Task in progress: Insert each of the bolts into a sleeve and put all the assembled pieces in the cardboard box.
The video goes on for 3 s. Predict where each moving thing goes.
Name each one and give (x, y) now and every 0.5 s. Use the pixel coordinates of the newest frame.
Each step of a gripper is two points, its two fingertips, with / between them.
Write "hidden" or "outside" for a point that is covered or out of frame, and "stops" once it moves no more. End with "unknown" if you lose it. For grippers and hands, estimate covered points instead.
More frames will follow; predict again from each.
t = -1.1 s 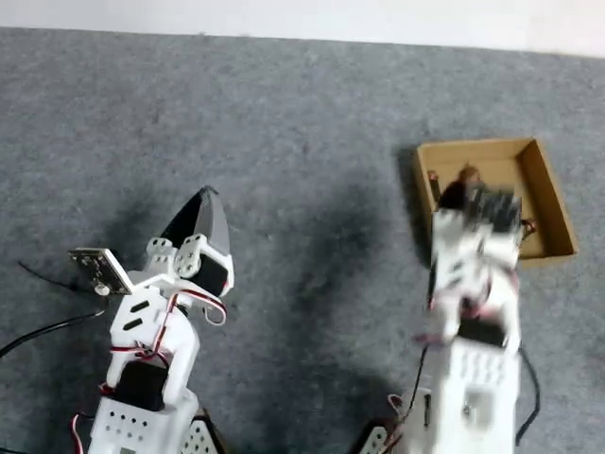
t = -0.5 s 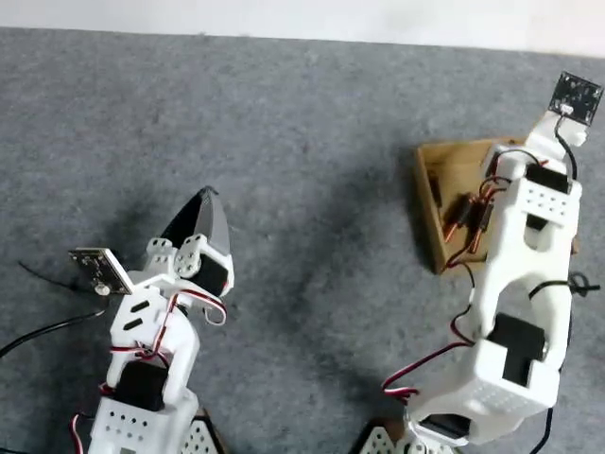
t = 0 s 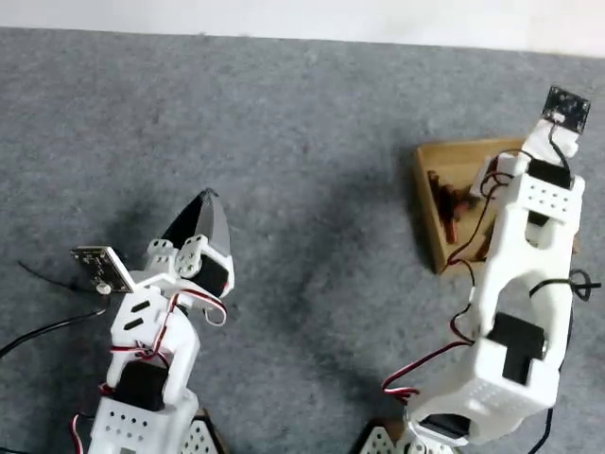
left gripper: (205, 189)/(211, 190) (206, 191)/(212, 192) (207, 214)/(214, 214) (200, 264)/(206, 266) (192, 293)/(199, 295) (190, 303)/(197, 305) (190, 303)/(197, 305)
right gripper: (456, 201)/(497, 212) (442, 208)/(489, 215) (436, 229)/(473, 240) (421, 271)/(446, 279) (419, 320)/(434, 326) stops

